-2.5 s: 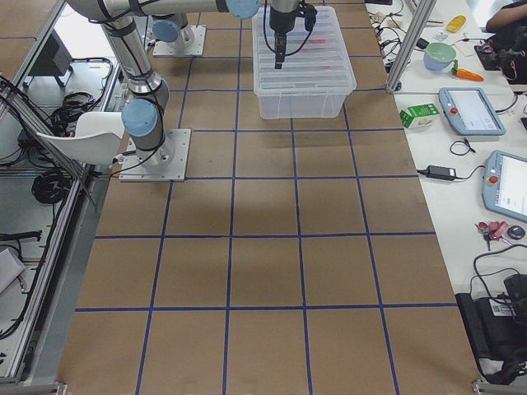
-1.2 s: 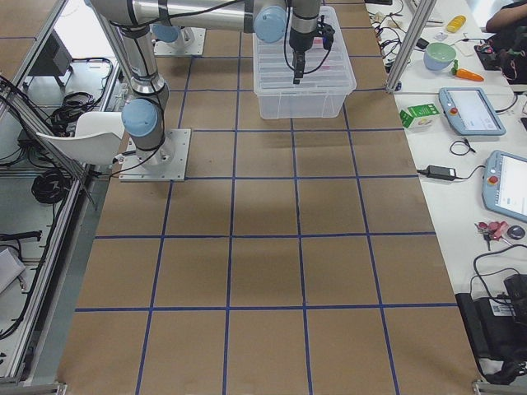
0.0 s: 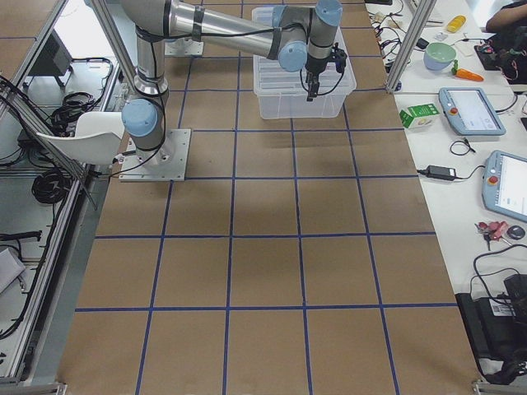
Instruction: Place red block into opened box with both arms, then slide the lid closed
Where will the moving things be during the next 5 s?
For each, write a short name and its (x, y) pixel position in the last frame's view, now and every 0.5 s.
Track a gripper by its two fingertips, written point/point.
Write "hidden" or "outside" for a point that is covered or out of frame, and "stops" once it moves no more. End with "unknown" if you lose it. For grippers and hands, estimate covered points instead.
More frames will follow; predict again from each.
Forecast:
clear plastic box lid: (300, 48) (300, 48) (300, 48) (301, 50) (302, 58) (303, 66) (303, 72) (304, 78) stops
robot's left gripper: outside outside outside outside outside outside outside outside/(288, 7) (288, 11)/(285, 18) (286, 15)/(283, 21) (286, 15)/(285, 18)
robot's right gripper: (308, 83)/(309, 100) (306, 87)/(307, 104) (306, 90)/(306, 107) (307, 93)/(308, 109) (310, 101)/(312, 119) (311, 111)/(314, 129) (312, 120)/(315, 138) (311, 130)/(315, 148) (312, 128)/(316, 147) (315, 104)/(319, 123) (309, 78)/(312, 95)

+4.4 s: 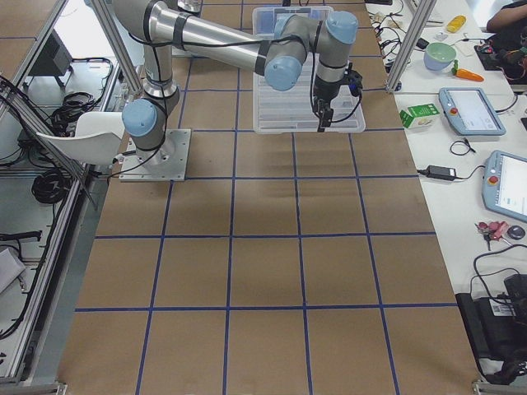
robot's left gripper: (286, 14)/(284, 21) (285, 16)/(284, 19) (289, 1)/(288, 4) outside (290, 5)/(290, 8) (284, 22)/(284, 25) (280, 33)/(280, 37) (278, 41)/(278, 45) (277, 46)/(278, 50) (279, 43)/(279, 51) (283, 30)/(283, 40)
robot's right gripper: (316, 110)/(320, 129) (309, 81)/(312, 98) (306, 68)/(309, 85) (303, 62)/(306, 78) (302, 61)/(305, 78) (302, 62)/(305, 79) (302, 63)/(305, 79) stops

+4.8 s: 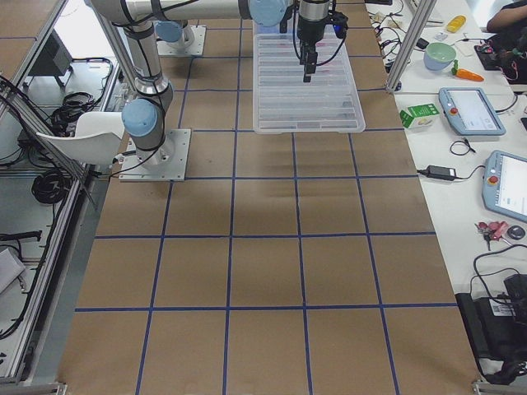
clear plastic box lid: (304, 80) (304, 80) (304, 80) (304, 80) (304, 80) (304, 80) (304, 80) (304, 77) (304, 73) (303, 68) (302, 60)
robot's left gripper: (282, 35)/(282, 45) (284, 15)/(284, 26) outside/(284, 3) outside stops
robot's right gripper: (303, 65)/(306, 82) (306, 75)/(308, 93) (317, 98)/(319, 116) (317, 120)/(322, 140) (309, 135)/(312, 156) (301, 140)/(304, 160) (300, 137)/(304, 158) (300, 133)/(305, 153) (301, 124)/(307, 144) (301, 120)/(307, 139) (301, 111)/(306, 128)

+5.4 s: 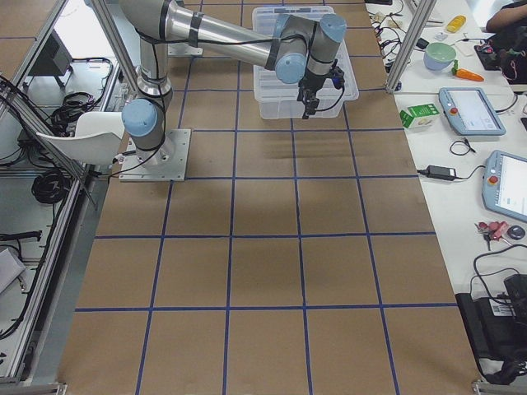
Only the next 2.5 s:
robot's right gripper: (300, 102)/(305, 119) (299, 98)/(303, 115) (298, 95)/(302, 111) (299, 91)/(304, 107) (291, 70)/(294, 85) (277, 51)/(279, 68)

